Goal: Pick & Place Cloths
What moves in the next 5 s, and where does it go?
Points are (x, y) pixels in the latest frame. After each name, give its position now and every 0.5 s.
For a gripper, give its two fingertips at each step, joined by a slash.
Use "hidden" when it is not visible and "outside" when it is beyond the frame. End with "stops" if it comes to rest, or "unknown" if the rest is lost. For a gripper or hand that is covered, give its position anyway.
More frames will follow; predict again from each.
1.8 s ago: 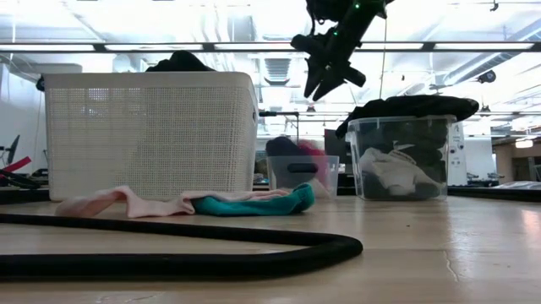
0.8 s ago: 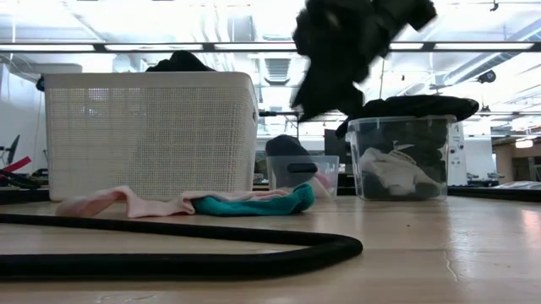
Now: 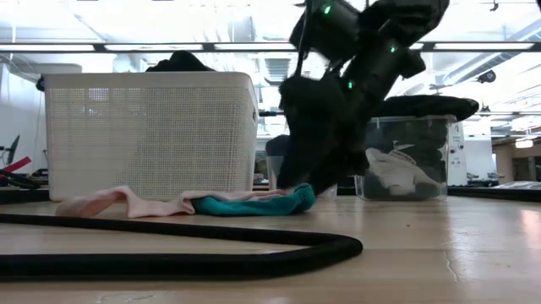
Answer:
teal sock: (255, 203) (249, 182) (281, 70) (289, 95) (298, 121) (312, 146) (322, 160) stops
light pink cloth: (172, 203) (179, 199) (179, 198) (179, 198) (179, 198) (179, 198) (179, 198) (178, 200) (184, 194) (201, 176) (241, 159)
robot's right gripper: (277, 186)/(298, 201) (275, 168)/(276, 169) (294, 53)/(294, 54) (307, 81)/(307, 82) (298, 109)/(309, 112) (288, 85)/(307, 95) (243, 75)/(259, 94) (240, 190)/(257, 191) (257, 209)/(262, 210) (266, 131)/(266, 131) (297, 17)/(297, 17)

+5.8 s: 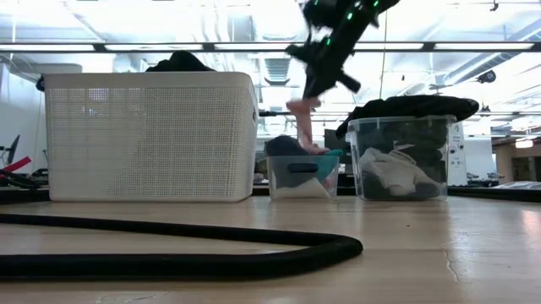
light pink cloth: (305, 133) (296, 149) (291, 159) stops
robot's left gripper: outside outside outside outside outside outside outside outside outside (47, 8)/(45, 6) (46, 25)/(44, 24)
robot's right gripper: (303, 101)/(303, 101) (295, 115)/(301, 119) (301, 41)/(302, 42) outside outside outside outside (459, 17)/(459, 17) (460, 40)/(460, 40) (464, 55)/(464, 55) (464, 60)/(464, 60)

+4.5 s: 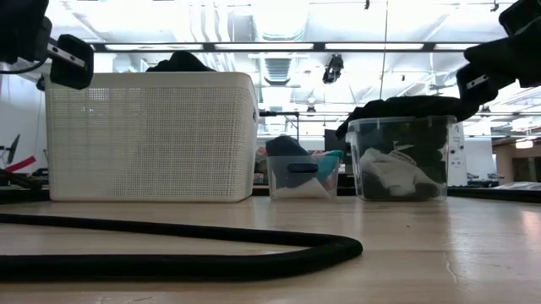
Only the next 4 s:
robot's left gripper: (47, 6)/(45, 5) (46, 25)/(43, 24) stops

